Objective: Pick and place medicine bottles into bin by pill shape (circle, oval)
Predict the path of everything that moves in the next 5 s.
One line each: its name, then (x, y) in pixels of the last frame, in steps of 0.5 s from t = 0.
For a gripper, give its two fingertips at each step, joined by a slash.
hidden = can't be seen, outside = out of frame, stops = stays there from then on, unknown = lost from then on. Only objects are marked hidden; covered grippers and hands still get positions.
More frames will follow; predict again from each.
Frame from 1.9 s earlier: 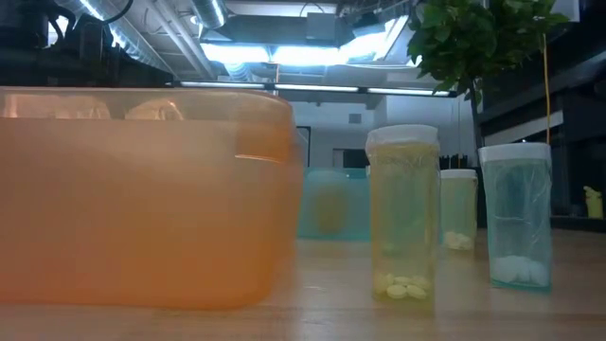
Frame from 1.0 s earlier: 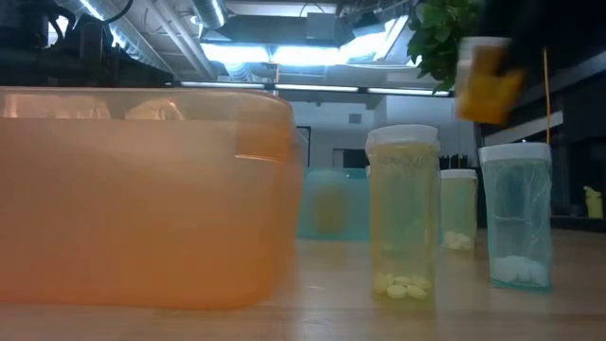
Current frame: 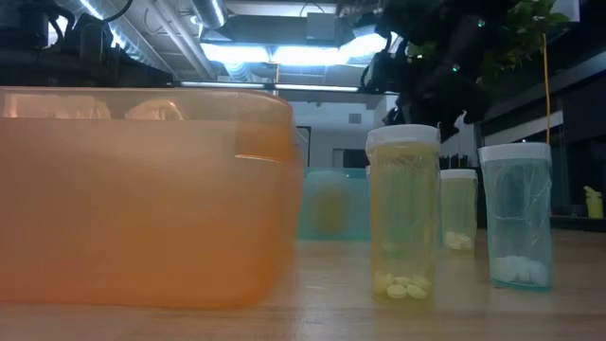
robot's left gripper: (174, 89)/(173, 80) (174, 89)/(173, 80) (174, 89)/(173, 80) (174, 89)/(173, 79) (174, 89)/(173, 80) (174, 83)/(173, 70) (191, 14)/outside outside (387, 5)/outside (386, 74)/(386, 57) (358, 148)/(357, 137)
robot's right gripper: (391, 174)/(382, 174) (382, 168)/(374, 169) (348, 116)/(349, 126) (425, 55)/(411, 83) (482, 59)/(464, 83) (528, 6)/(494, 43) (512, 13)/(485, 48) outside/(527, 30) outside/(599, 40) outside/(600, 26) outside/(600, 27)

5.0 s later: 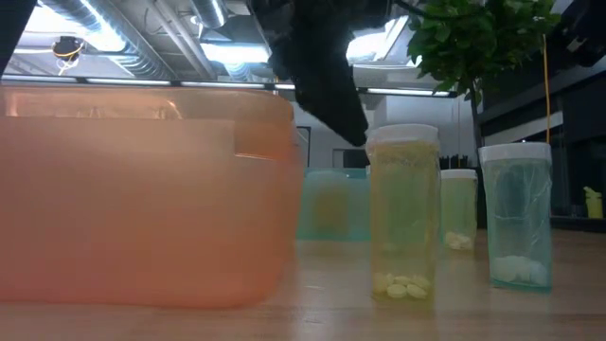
light blue pill bottle: (384, 209) (384, 209) (384, 209) (384, 209) (384, 209) (385, 209) (387, 209) (388, 209) (385, 195) (339, 124) (276, 49)
robot's left gripper: (358, 148)/(357, 137) (352, 152)/(351, 141) (361, 169)/(359, 161) (375, 179)/(373, 172) (395, 182)/(395, 178) (403, 181)/(405, 178) (390, 189)/(389, 188) (393, 187)/(392, 186) (393, 186)/(393, 185) (349, 100)/(347, 96) (258, 60)/(246, 53)
robot's right gripper: outside/(600, 27) outside/(600, 26) outside/(601, 26) outside/(601, 26) outside/(601, 26) outside stops

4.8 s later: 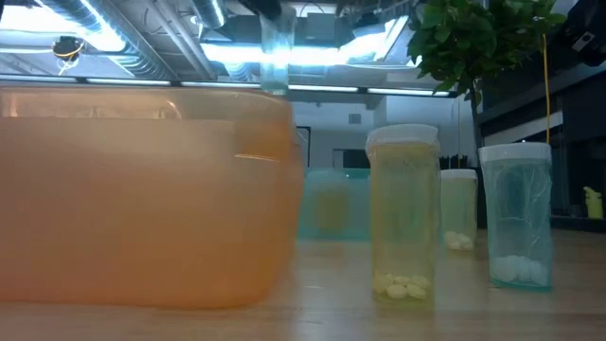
robot's left gripper: (285, 28)/(276, 19) (256, 142)/(244, 141) (254, 160)/(245, 157) (258, 161)/(242, 156) (287, 54)/(271, 29) (249, 14)/outside (236, 35)/(229, 21) (226, 40)/(222, 28) stops
robot's right gripper: outside outside outside outside outside outside outside/(539, 18) (569, 27)/(522, 68) (529, 176)/(503, 182) (476, 201)/(457, 202) (459, 190)/(445, 193)

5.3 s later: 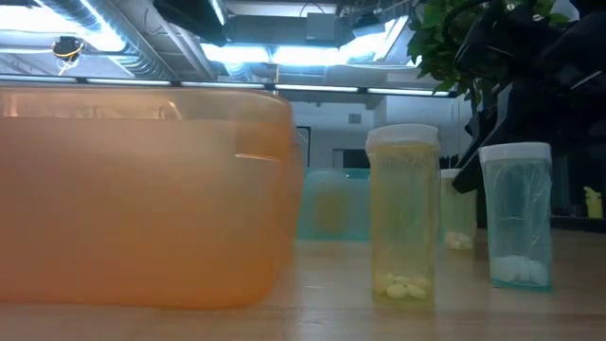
pale yellow pill bottle: (458, 209) (430, 145) (335, 104) (224, 73) (156, 88) (154, 140) hidden hidden hidden hidden hidden
robot's right gripper: (455, 190)/(446, 192) (434, 140)/(424, 146) outside outside (139, 67)/(152, 80) (130, 102)/(145, 113) (137, 112)/(152, 124) (136, 110)/(158, 125) (191, 34)/(204, 59) outside outside

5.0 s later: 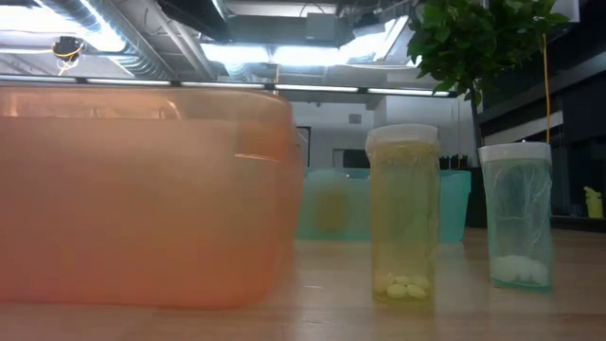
pink pill bottle: hidden hidden hidden hidden hidden hidden hidden hidden (166, 40) (165, 70) (165, 96)
robot's right gripper: outside outside outside outside outside outside outside outside outside (144, 44)/(158, 59) (141, 61)/(157, 74)

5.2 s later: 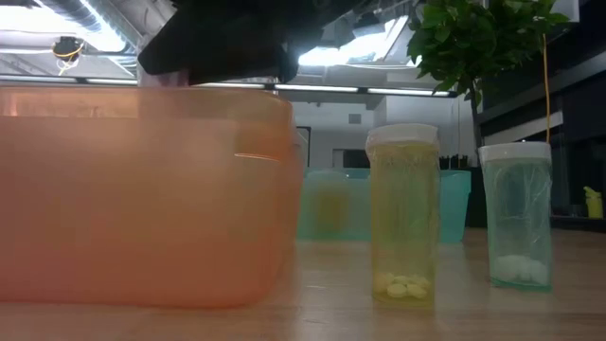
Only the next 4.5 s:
pink pill bottle: (165, 96) (177, 84) (195, 52) (193, 81) (187, 118) (187, 133) (187, 142) hidden hidden hidden
robot's right gripper: (142, 62)/(157, 75) (142, 61)/(158, 72) outside/(196, 9) (173, 21)/(190, 44) (165, 68)/(184, 84) (162, 89)/(181, 103) (153, 104)/(173, 116) (152, 127)/(173, 137) (149, 123)/(174, 136) (151, 117)/(177, 131)

